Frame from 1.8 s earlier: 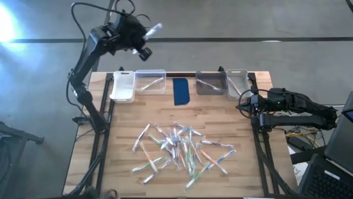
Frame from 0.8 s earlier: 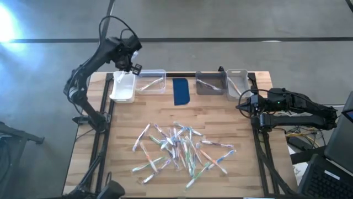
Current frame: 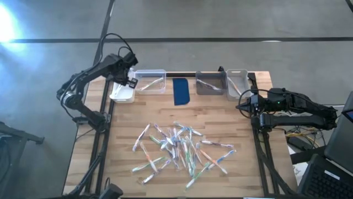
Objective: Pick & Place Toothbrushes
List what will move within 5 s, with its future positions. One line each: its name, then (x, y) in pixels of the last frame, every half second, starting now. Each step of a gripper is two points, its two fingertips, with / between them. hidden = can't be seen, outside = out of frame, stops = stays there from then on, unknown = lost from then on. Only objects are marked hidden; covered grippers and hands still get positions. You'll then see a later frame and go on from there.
robot's left gripper: (122, 83)/(123, 84) (122, 84)/(123, 85) (121, 87)/(122, 88) (119, 87)/(120, 87) (118, 90)/(119, 91) (122, 85)/(123, 85) (123, 85)/(123, 85) (124, 86)/(125, 86) (122, 85)/(126, 88) (119, 83)/(124, 86) (131, 75)/(137, 76)

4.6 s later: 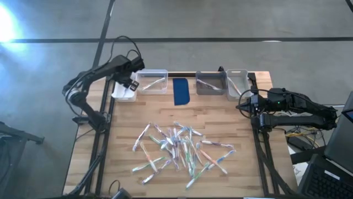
robot's left gripper: (119, 81)/(124, 84) (135, 73)/(141, 74) (139, 78)/(144, 79) (139, 78)/(143, 79) (150, 79)/(153, 81) (163, 91)/(164, 94) (162, 91)/(164, 94) (163, 93)/(165, 96) (166, 102)/(167, 105) (160, 105)/(162, 109) (150, 124)/(149, 128)

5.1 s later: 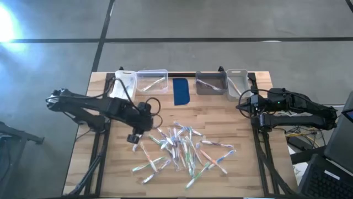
orange wrapped toothbrush: (149, 157) (149, 157) (149, 157) (149, 157) (147, 157) (147, 157) (158, 143) (168, 129) (192, 105) (203, 95) (202, 91)
robot's left gripper: (150, 127)/(148, 131) (150, 138)/(146, 141) (145, 145)/(141, 147) (148, 149)/(145, 151) (147, 149)/(143, 151) (146, 150)/(146, 150) (150, 146)/(150, 146) (170, 125)/(170, 125) (196, 97)/(196, 97) (205, 87)/(205, 87) (203, 84)/(203, 84)
robot's right gripper: (235, 108)/(235, 108) (235, 108)/(235, 108) (235, 108)/(235, 108) (235, 108)/(235, 108) (235, 108)/(235, 108) (235, 108)/(235, 108) (235, 108)/(235, 108) (235, 108)/(235, 108) (235, 108)/(235, 107) (228, 102)/(228, 101) (214, 101)/(216, 96)

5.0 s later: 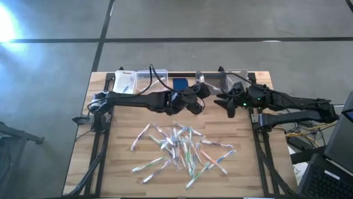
orange wrapped toothbrush: (202, 91) (202, 91) (202, 90) (204, 89) (211, 85) (222, 81) (228, 81) (235, 82) (237, 82) stops
robot's left gripper: (203, 84)/(203, 84) (203, 83)/(203, 83) (204, 84)/(204, 84) (204, 84)/(204, 84) (202, 81)/(200, 85) (190, 82)/(188, 89) (184, 76)/(184, 85) (174, 72)/(174, 81) (170, 77)/(170, 85) (170, 79)/(170, 87) (169, 83)/(169, 91)
robot's right gripper: (214, 101)/(216, 96) (202, 102)/(205, 96) (200, 98)/(202, 95) (201, 97)/(202, 96) (206, 92)/(206, 92) (227, 87)/(228, 87) (246, 92)/(246, 92) (244, 93)/(245, 92) (243, 89)/(243, 88) stops

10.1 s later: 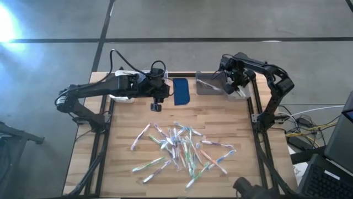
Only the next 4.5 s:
robot's left gripper: (170, 86)/(169, 94) (170, 87)/(169, 94) (170, 87)/(169, 94) (170, 87)/(169, 94) (170, 86)/(170, 93) (169, 89)/(169, 97) (165, 89)/(165, 97) (157, 85)/(158, 93) (150, 80)/(152, 88) (148, 87)/(149, 95)
robot's right gripper: (238, 92)/(243, 89) (236, 72)/(241, 69) (243, 58)/(247, 56) (247, 57)/(249, 56) (247, 56)/(249, 55) (246, 63)/(248, 62) (230, 66)/(231, 63) (219, 74)/(220, 73) (236, 84)/(236, 84) (240, 97)/(240, 97)

